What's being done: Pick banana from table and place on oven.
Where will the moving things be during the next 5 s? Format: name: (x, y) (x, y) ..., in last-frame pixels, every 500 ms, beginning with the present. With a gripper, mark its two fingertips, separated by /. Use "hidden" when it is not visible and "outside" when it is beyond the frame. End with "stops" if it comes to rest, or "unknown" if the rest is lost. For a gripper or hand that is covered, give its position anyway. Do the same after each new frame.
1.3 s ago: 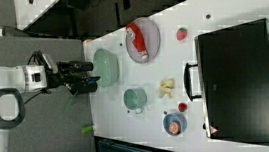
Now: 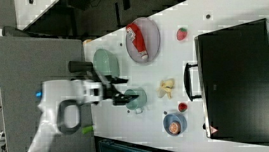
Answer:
peeled toy banana: (166, 88) (166, 88) (166, 88) (163, 88) (157, 88) (129, 91) (104, 96) (150, 99) (196, 102) (231, 97) (246, 94)
black robot gripper: (128, 81)/(139, 96) (141, 82)/(152, 95) (154, 83)/(164, 94) (160, 84)/(168, 93) (155, 85)/(161, 91) (128, 88)/(133, 93) (102, 92)/(108, 99) (148, 96)/(155, 104) (195, 101)/(202, 109) (205, 94)/(222, 113) (181, 89)/(201, 111)

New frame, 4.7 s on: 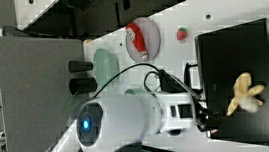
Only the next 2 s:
black robot gripper: (206, 91)/(228, 115) (161, 88)/(180, 108) (120, 87)/(135, 104) (88, 92)/(101, 110) (67, 95)/(79, 114)

